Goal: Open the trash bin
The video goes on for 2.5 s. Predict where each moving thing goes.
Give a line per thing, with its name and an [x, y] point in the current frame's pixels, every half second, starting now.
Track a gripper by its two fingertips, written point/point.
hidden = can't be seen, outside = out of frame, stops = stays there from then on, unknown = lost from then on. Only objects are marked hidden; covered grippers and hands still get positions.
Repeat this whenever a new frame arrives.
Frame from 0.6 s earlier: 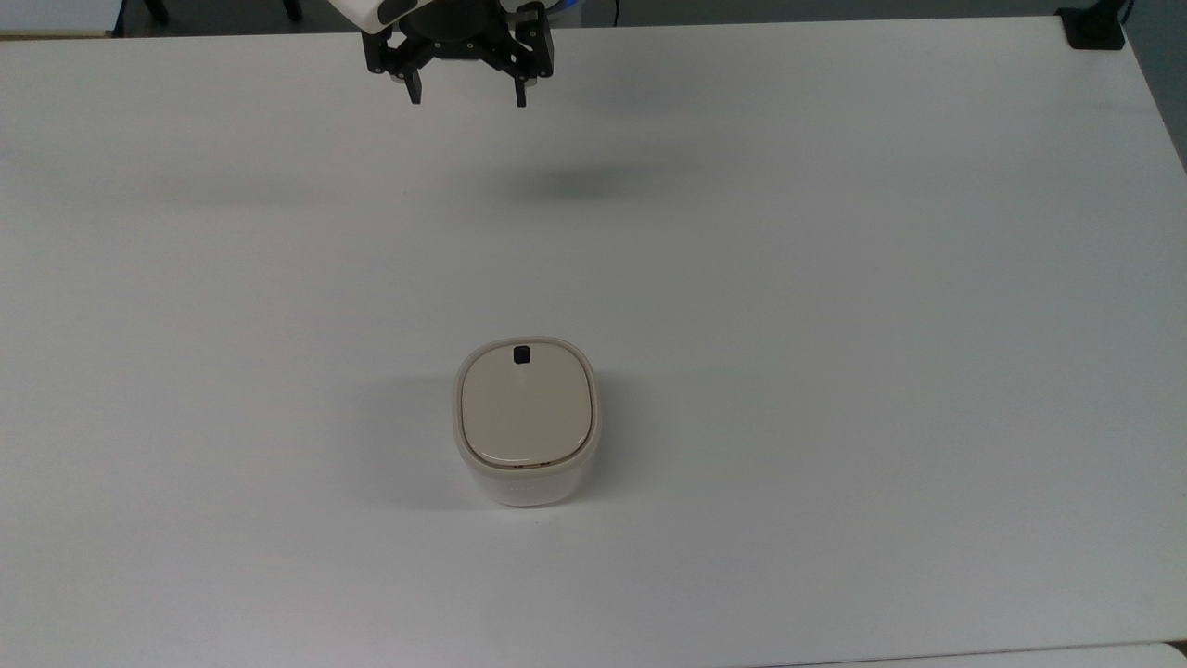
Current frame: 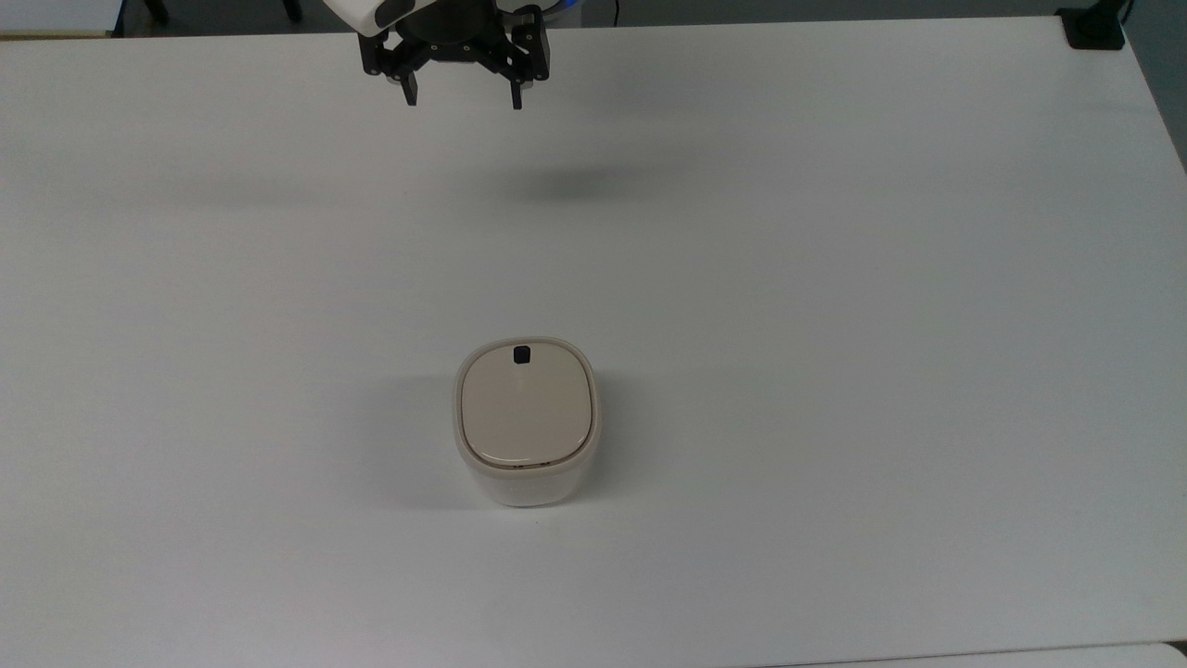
gripper: [420, 102]/[515, 105] [421, 129]/[507, 133] [454, 208]/[461, 209] [509, 335]/[510, 335] [518, 370]/[519, 370] [485, 296]/[523, 298]

